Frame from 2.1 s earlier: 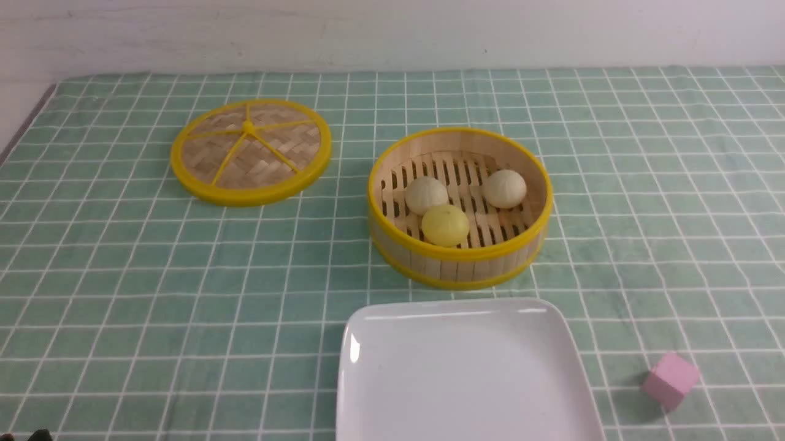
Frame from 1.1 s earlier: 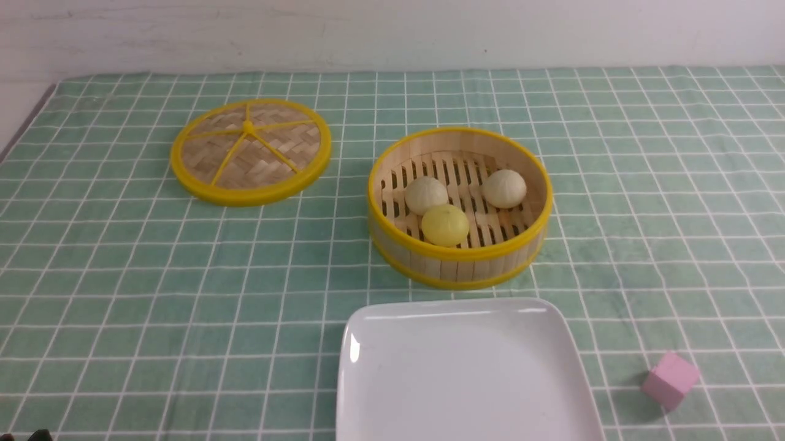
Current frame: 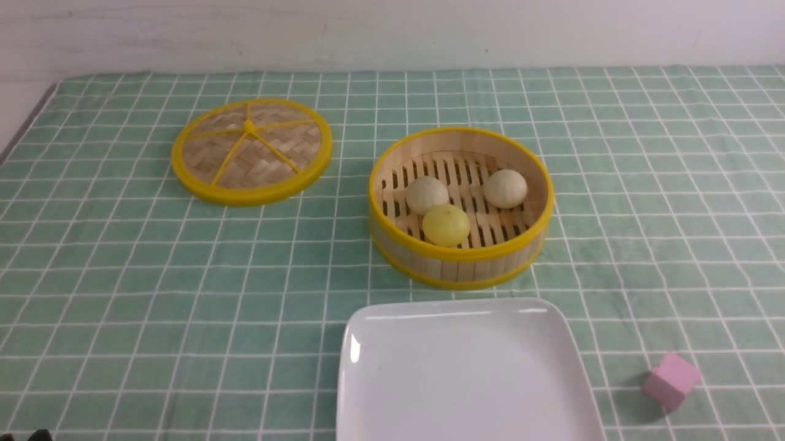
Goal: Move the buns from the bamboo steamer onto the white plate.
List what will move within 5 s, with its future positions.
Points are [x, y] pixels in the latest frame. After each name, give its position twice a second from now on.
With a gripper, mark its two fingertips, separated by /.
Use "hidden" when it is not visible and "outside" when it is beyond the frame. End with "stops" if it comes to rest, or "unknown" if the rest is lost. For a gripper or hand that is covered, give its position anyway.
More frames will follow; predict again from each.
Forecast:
white bun: [504, 189] [504, 189] [504, 189] [507, 189] [536, 197] [505, 386] stops
robot's left gripper: outside outside outside [34, 438]/[63, 430] [35, 437]/[64, 428] [77, 420]/[84, 402] [77, 323]/[77, 323] [300, 301]/[300, 301] [460, 200]/[462, 200] [430, 202]/[464, 209] [460, 222]/[463, 223]
robot's right gripper: outside outside [563, 234]/[584, 231] [491, 185]/[521, 177] [534, 188]/[537, 187] [493, 380]/[514, 369] [647, 307]/[683, 286] outside outside stops

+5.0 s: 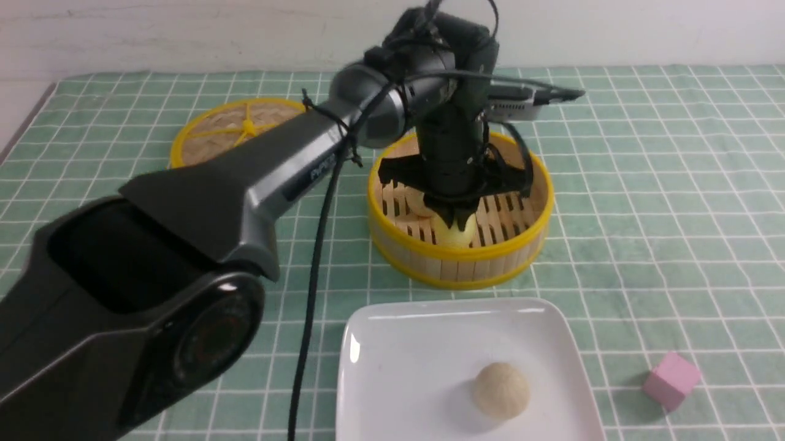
yellow bun: [453, 228] [445, 277] [438, 326] [430, 375] stops
white bun: [426, 196] [426, 196] [426, 196] [426, 196] [428, 196] hidden hidden hidden hidden [367, 396] [362, 394]
robot's left gripper: [460, 222]/[463, 223] [433, 273]/[436, 274] [422, 356]/[458, 360] [444, 185]/[445, 185] [411, 183]/[436, 184] [429, 176]/[431, 176] [367, 167]/[370, 168] [421, 440]/outside [390, 380]/[396, 383] [366, 378]/[387, 386] [365, 296]/[413, 310]

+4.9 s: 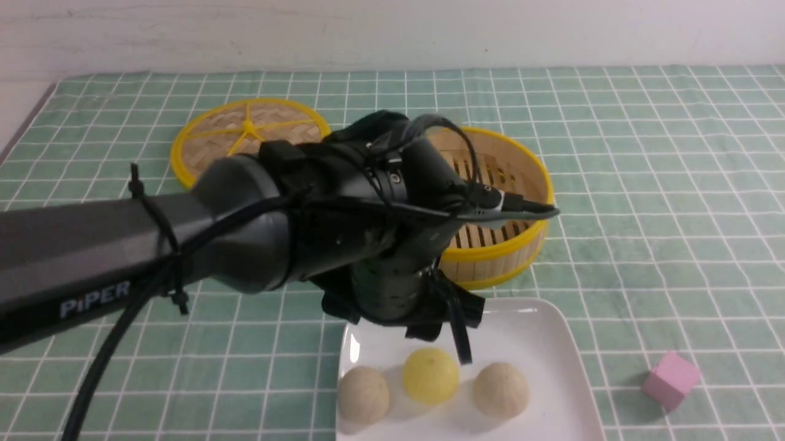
robot's left gripper: [361, 313]/[408, 327] [382, 284]/[411, 292] [400, 276]/[413, 279] [407, 271]/[422, 274] [401, 275]/[415, 279] [395, 266]/[410, 270] [407, 179]/[416, 182] [282, 63]/[283, 63] [214, 241]/[215, 242] [261, 325]/[264, 326] [222, 345]/[225, 346]

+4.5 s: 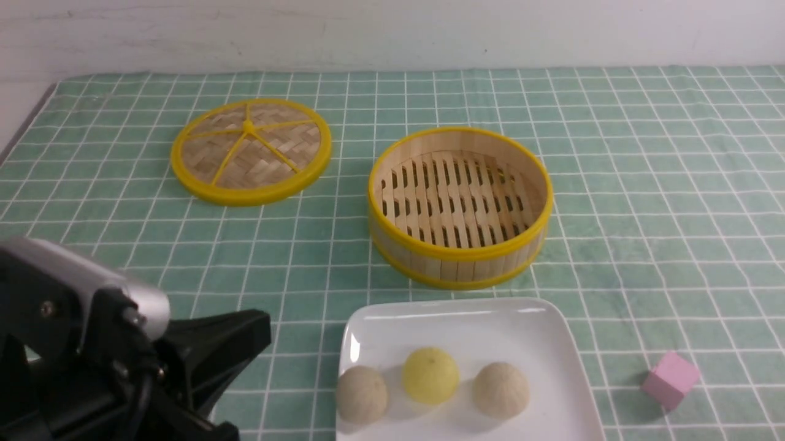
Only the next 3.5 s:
robot's left gripper: [261, 325]/[264, 326] [222, 345]/[225, 346] [45, 431]/[50, 430] outside outside stops

